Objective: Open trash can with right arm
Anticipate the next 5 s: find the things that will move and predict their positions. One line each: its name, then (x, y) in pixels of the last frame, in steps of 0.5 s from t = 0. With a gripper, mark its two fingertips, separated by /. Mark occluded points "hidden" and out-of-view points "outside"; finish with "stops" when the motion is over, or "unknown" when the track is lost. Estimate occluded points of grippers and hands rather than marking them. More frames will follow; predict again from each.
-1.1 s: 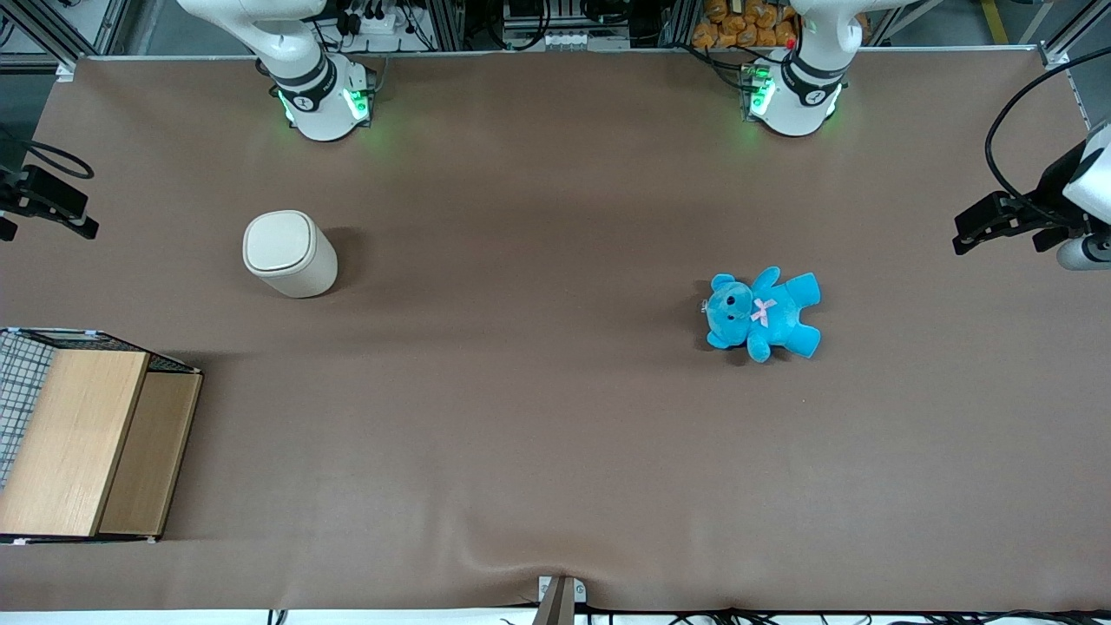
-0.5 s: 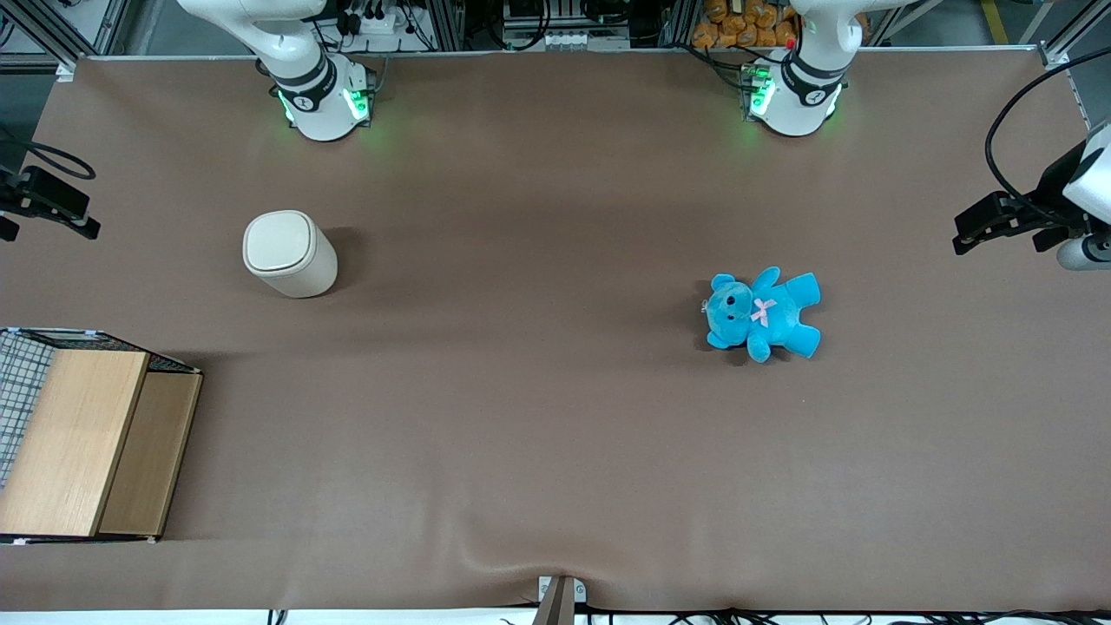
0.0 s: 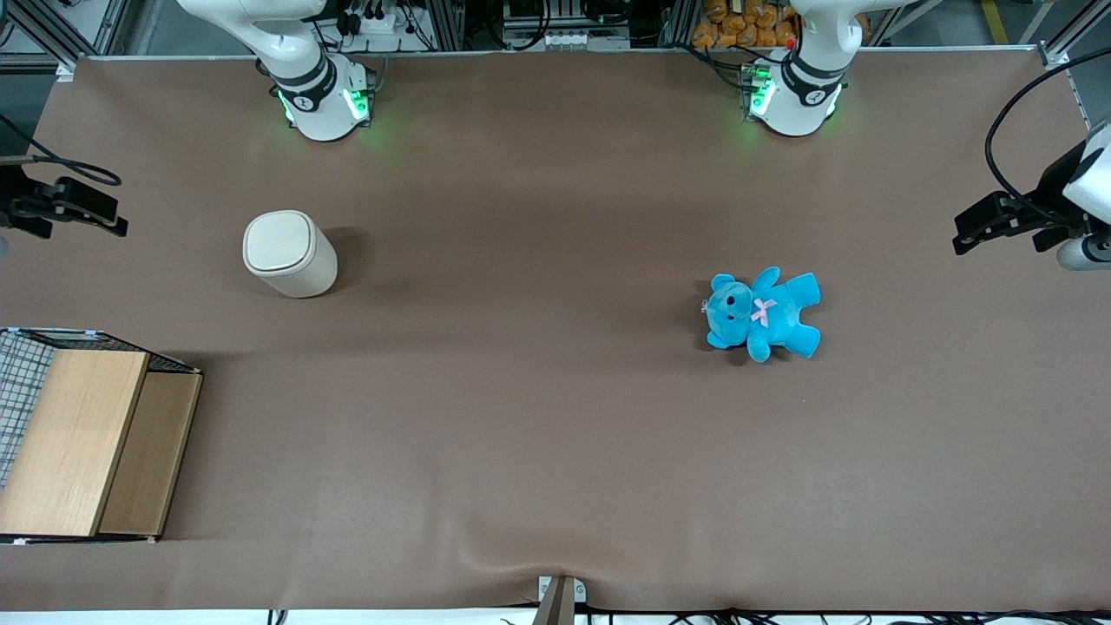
left gripper: (123, 234)/(127, 224) (153, 240)/(155, 229) (174, 238)/(175, 228) (193, 237)/(195, 224) (214, 241)/(216, 222) (231, 243)/(233, 221) (243, 243)/(245, 221) (255, 243)/(256, 222) (248, 232)/(248, 214) (236, 220)/(235, 205) (221, 212)/(222, 201)

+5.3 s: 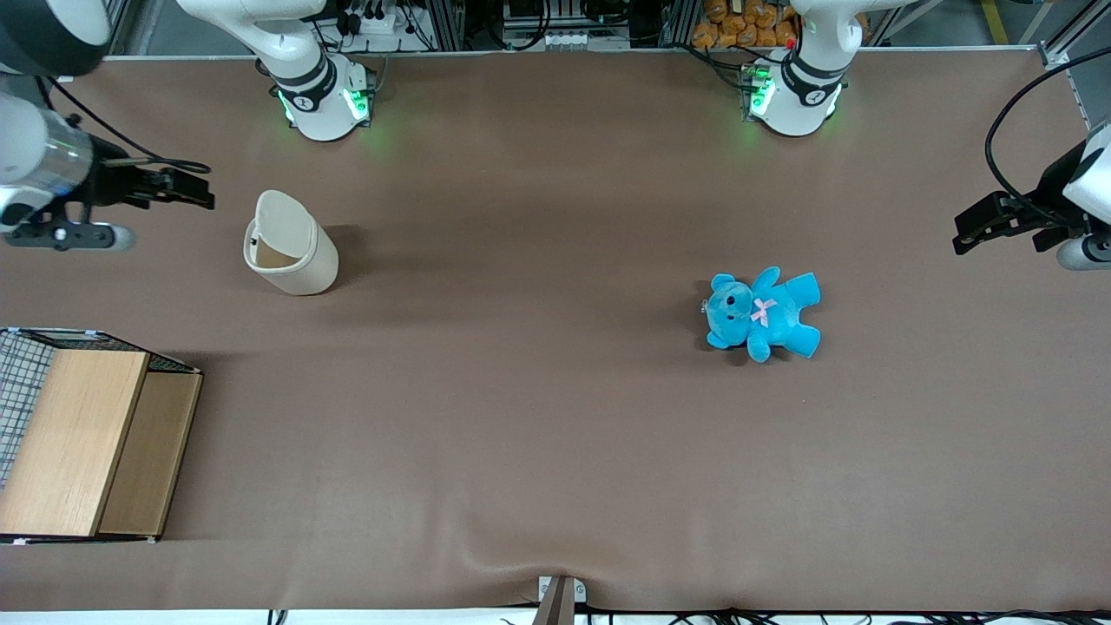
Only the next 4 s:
left gripper: (212, 207)/(214, 198) (175, 214)/(177, 203) (141, 214)/(143, 203) (125, 212)/(128, 201) (119, 212)/(123, 200) stops

